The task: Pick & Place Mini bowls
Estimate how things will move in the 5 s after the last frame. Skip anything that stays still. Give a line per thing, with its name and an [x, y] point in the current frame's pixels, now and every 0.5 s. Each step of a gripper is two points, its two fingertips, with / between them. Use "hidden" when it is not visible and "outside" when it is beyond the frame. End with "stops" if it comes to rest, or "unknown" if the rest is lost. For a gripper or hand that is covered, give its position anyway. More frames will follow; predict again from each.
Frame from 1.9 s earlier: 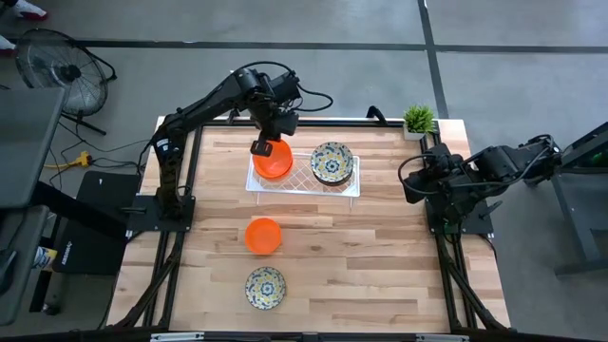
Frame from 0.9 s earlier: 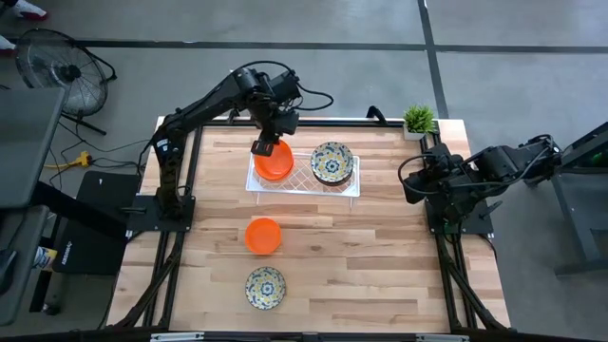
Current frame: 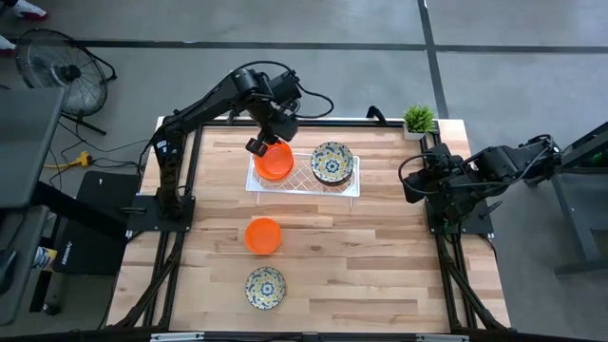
robot's left gripper: [284, 138]/[280, 143] [291, 142]/[286, 147] [290, 146]/[285, 150] [288, 146]/[287, 146] [286, 146]/[286, 146] [290, 142]/[290, 142] [291, 143]/[291, 143] [289, 138]/[289, 138] [285, 135]/[285, 135] [265, 135]/[265, 135] [269, 141]/[269, 141]

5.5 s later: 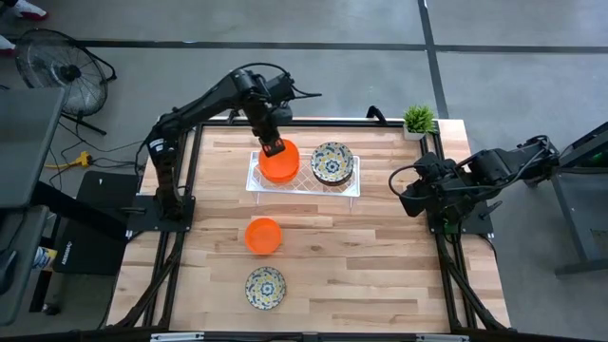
robot's left gripper: [274, 145]/[274, 145] [275, 146]/[276, 148] [272, 141]/[274, 149] [263, 135]/[263, 145] [244, 178]/[245, 189] [238, 216]/[242, 225] [237, 221]/[242, 228] [242, 226]/[248, 233] [247, 227]/[253, 233] [245, 230]/[252, 234] [246, 234]/[248, 235]
robot's right gripper: [408, 186]/[408, 186] [408, 187]/[408, 187] [409, 188]/[409, 188] [410, 187]/[410, 187] [411, 197]/[411, 197] [412, 201]/[412, 201] [416, 196]/[416, 196] [424, 173]/[424, 173] [439, 165]/[439, 165] stops

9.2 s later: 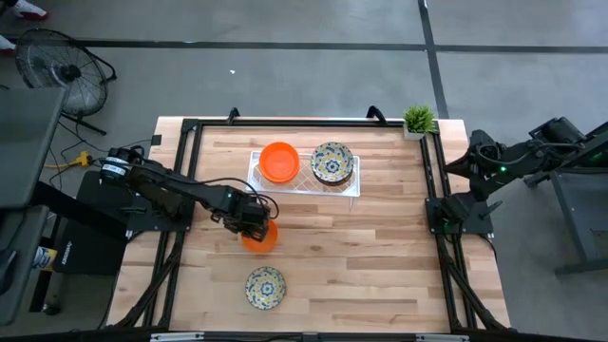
orange bowl: [259, 235] [263, 224] [266, 214] [270, 203] [274, 173] [279, 160] stops
robot's left gripper: [243, 230]/[248, 233] [247, 232]/[247, 232] [255, 225]/[255, 225] [256, 191]/[256, 191] [259, 161]/[259, 161] [264, 150]/[264, 150] [264, 152]/[266, 153] [260, 151]/[271, 157] [258, 144]/[271, 152] [252, 139]/[265, 147] [249, 173]/[261, 183]

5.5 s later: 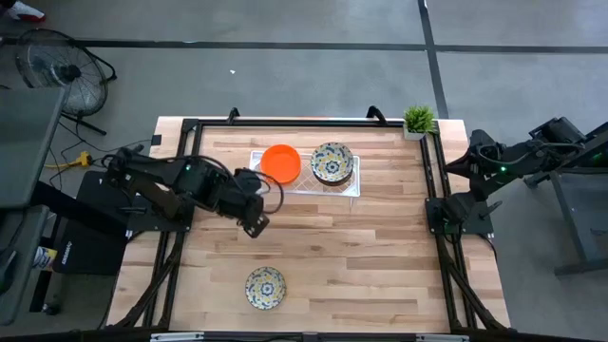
blue and yellow patterned bowl: [265, 288] [265, 288] [265, 288] [265, 288] [265, 288] [265, 288] [266, 288] [277, 285] [309, 268] [331, 259] [342, 257]
robot's left gripper: [247, 203]/[258, 215] [241, 240]/[253, 252] [240, 264]/[252, 276] [247, 278]/[258, 288] [241, 278]/[253, 288] [243, 274]/[255, 282] [248, 276]/[256, 282] [263, 275]/[264, 275] [296, 256]/[296, 256] [328, 245]/[328, 245] [334, 239]/[334, 239]
robot's right gripper: [442, 169]/[442, 169] [442, 171]/[442, 171] [442, 171]/[442, 171] [442, 170]/[442, 170] [442, 171]/[442, 171] [442, 172]/[442, 172] [442, 172]/[442, 172] [443, 173]/[443, 173] [436, 178]/[436, 178] [393, 216]/[393, 216] [377, 239]/[377, 239]

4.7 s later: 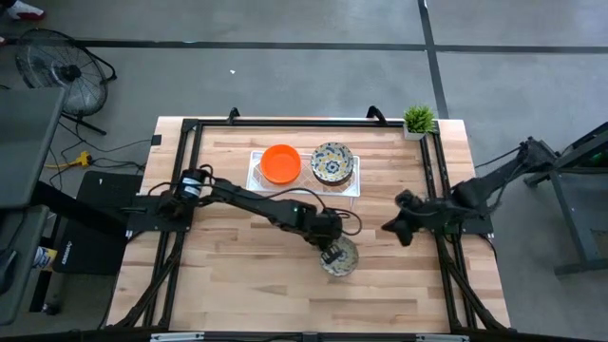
blue and yellow patterned bowl: [338, 256] [345, 257] [345, 234] [348, 185] [331, 151] [329, 154] stops
robot's left gripper: [331, 243]/[331, 243] [340, 240]/[341, 241] [340, 218]/[340, 218] [341, 167]/[341, 167] [321, 137]/[321, 137] [317, 143]/[317, 143] [318, 143]/[318, 143] [318, 148]/[318, 148] [317, 146]/[318, 146] stops
robot's right gripper: [382, 227]/[382, 227] [376, 236]/[376, 236] [386, 221]/[386, 221] [399, 212]/[399, 212] [405, 210]/[405, 210] [413, 205]/[413, 205] [418, 203]/[418, 203] stops

